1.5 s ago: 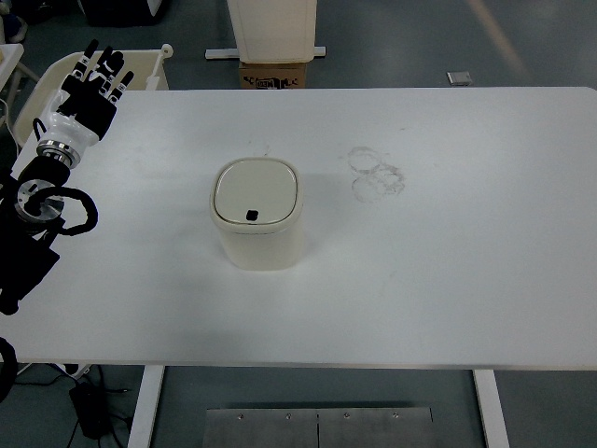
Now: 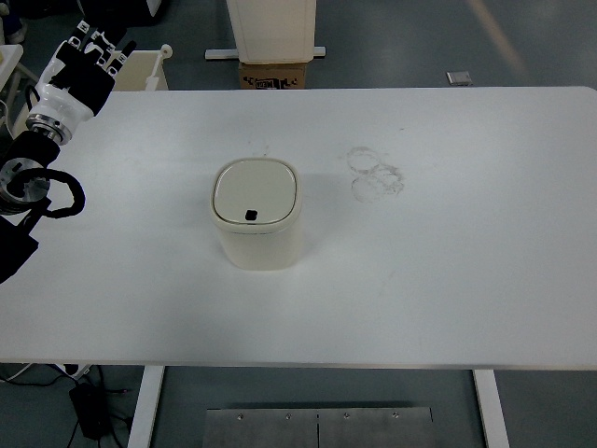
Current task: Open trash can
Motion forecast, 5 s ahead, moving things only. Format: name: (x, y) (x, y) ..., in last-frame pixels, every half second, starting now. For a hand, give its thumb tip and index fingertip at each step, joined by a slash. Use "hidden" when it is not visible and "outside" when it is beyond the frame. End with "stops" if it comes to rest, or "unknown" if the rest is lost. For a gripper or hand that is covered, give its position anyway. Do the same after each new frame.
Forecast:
black and white robot hand: (121, 27)/(91, 16) (147, 16)/(118, 6) (178, 26)/(159, 13) (219, 84)/(223, 56) (205, 203)/(227, 149) (198, 223)/(220, 166) (206, 248)/(230, 191) (197, 260)/(220, 204) (201, 267)/(224, 211) (203, 262)/(225, 207) (209, 256)/(230, 200)

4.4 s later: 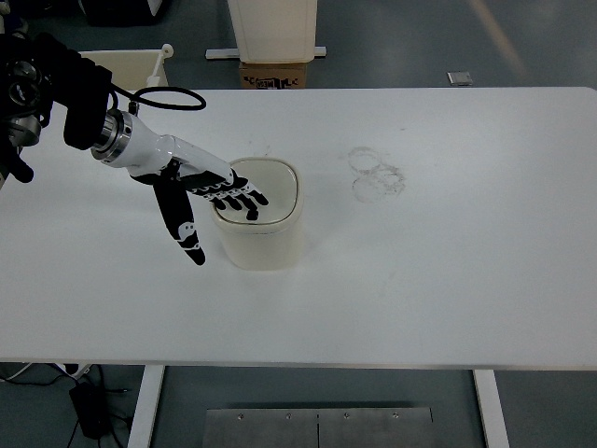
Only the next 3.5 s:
small cream trash can: (258, 214) (258, 213) (258, 211) (258, 204) (258, 197) stops
black and white robot hand: (201, 263)/(224, 208) (207, 257)/(229, 202) (212, 252)/(232, 197) outside outside outside (163, 24)/(148, 21) (147, 42)/(133, 37)

